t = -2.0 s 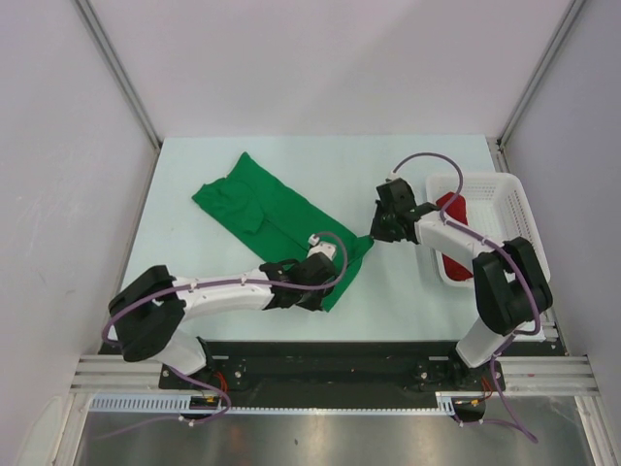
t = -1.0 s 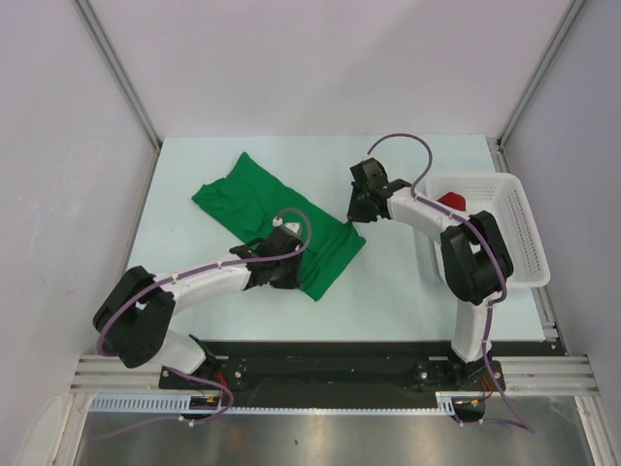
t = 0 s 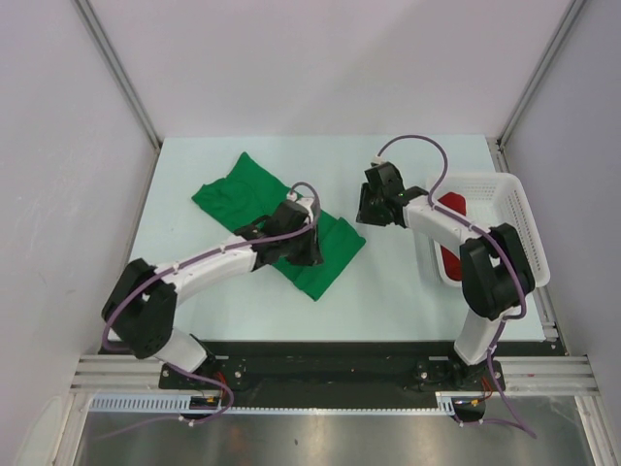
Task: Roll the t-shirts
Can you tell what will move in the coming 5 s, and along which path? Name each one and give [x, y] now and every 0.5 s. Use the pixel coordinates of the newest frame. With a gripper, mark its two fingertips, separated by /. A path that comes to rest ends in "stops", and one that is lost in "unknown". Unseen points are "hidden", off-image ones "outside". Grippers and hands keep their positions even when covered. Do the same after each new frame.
green t-shirt: [278, 225] [278, 225] [278, 225] [278, 225] [278, 225] [278, 225] [278, 225] [278, 225] [278, 225] [279, 227] [290, 239]
robot's left gripper: [316, 261]/[321, 261] [321, 261]/[324, 262] [312, 258]/[322, 259] [308, 282]/[314, 284] [300, 287]/[309, 290] [323, 292]/[332, 297] [315, 295]/[324, 300] [318, 291]/[329, 297] [316, 290]/[326, 297] [321, 293]/[321, 293] [339, 309]/[339, 309]
robot's right gripper: [358, 220]/[365, 221] [350, 232]/[356, 233] [359, 227]/[372, 229] [354, 236]/[368, 238] [358, 239]/[371, 241] [360, 236]/[368, 238] [360, 237]/[365, 238] [360, 237]/[365, 238] [360, 237]/[365, 238] [363, 238]/[363, 238] [382, 249]/[382, 249]

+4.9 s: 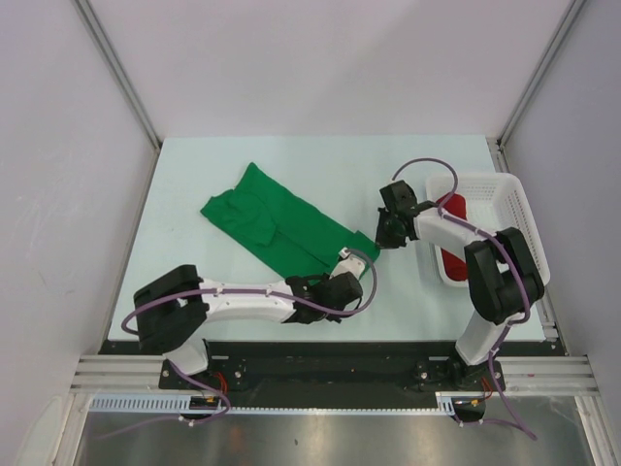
robot's left gripper: [337, 306]/[337, 306] [341, 323]/[341, 323] [342, 323]/[342, 323] [342, 323]/[342, 323] [339, 317]/[339, 317] [337, 314]/[337, 314] [338, 313]/[338, 313] [336, 310]/[336, 310] [330, 306]/[330, 306] stops
robot's right gripper: [379, 246]/[379, 246] [381, 249]/[397, 251] [390, 270]/[402, 273] [384, 268]/[391, 270] [385, 262]/[385, 262] [385, 260]/[385, 260] [386, 256]/[386, 256] [383, 250]/[383, 250] [376, 244]/[382, 244] [372, 231]/[391, 234] [359, 256]/[377, 261]

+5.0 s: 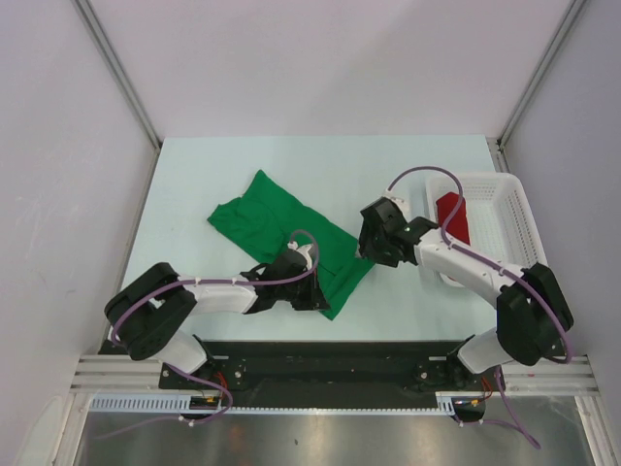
robot's right gripper: [359, 255]/[377, 260] [358, 260]/[374, 267] [372, 258]/[378, 261] [373, 259]/[376, 260] [374, 258]/[378, 260] [375, 245]/[390, 251] [375, 247]/[391, 251] [376, 252]/[384, 254] [380, 256]/[384, 257] [393, 237]/[401, 240] [385, 273]/[389, 274]

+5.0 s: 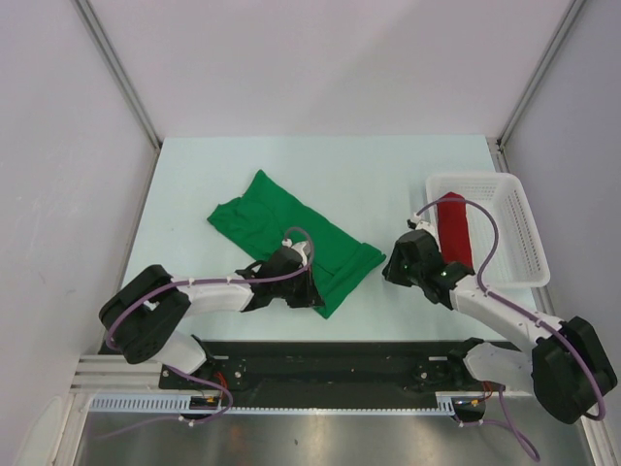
robot's left gripper: [323, 303]/[323, 303] [323, 303]/[323, 303] [323, 303]/[323, 303] [322, 302]/[322, 302] [314, 281]/[324, 282] [338, 276]/[343, 277] stops
robot's right gripper: [384, 272]/[388, 272] [373, 267]/[378, 268] [366, 259]/[372, 260] [361, 260]/[374, 262] [360, 259]/[374, 261] [360, 259]/[374, 260] [361, 259]/[375, 260] [361, 258]/[375, 260] [362, 258]/[376, 259] [367, 253]/[382, 254] [366, 251]/[379, 252]

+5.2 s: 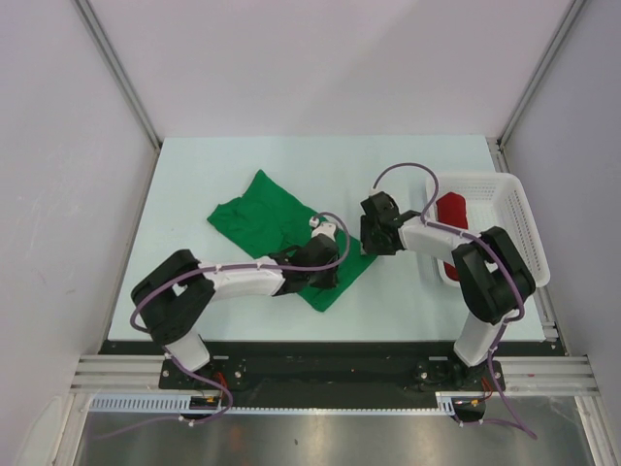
green t-shirt: [292, 240] [292, 240] [292, 240] [292, 240] [292, 240] [292, 243] [293, 246] [295, 249] [297, 251] [297, 251] [305, 253]
robot's left gripper: [334, 279]/[336, 279] [324, 293]/[324, 293] [318, 300]/[318, 300] [310, 284]/[320, 287] [323, 291]/[335, 297] [324, 300]/[327, 302] [335, 308]/[335, 308] [337, 312]/[337, 312] [338, 314]/[338, 314] stops
robot's right gripper: [365, 252]/[378, 252] [363, 251]/[376, 251] [363, 251]/[376, 251] [363, 251]/[376, 250] [363, 251]/[376, 250] [363, 251]/[376, 250] [367, 248]/[385, 250] [382, 252]/[399, 258] [372, 257]/[389, 267] [379, 263]/[379, 263] [389, 269]/[389, 269]

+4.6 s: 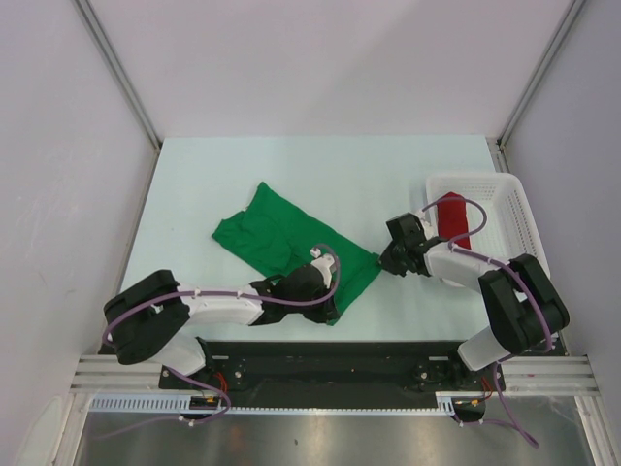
green t-shirt: [297, 251] [308, 253] stops
robot's left gripper: [338, 316]/[338, 316] [340, 317]/[340, 317] [343, 321]/[343, 321] [344, 323]/[344, 323] [330, 326]/[339, 329] [341, 295]/[353, 300] [350, 294]/[358, 296] [354, 301]/[354, 301] [350, 303]/[350, 303] stops
robot's right gripper: [381, 265]/[381, 265] [394, 272]/[394, 272] [392, 269]/[392, 269] [393, 268]/[393, 268] [394, 263]/[394, 263] [395, 259]/[395, 259] [395, 259]/[395, 259] [394, 260]/[394, 260] [375, 250]/[401, 254] [386, 250]/[411, 258] [383, 264]/[402, 270]

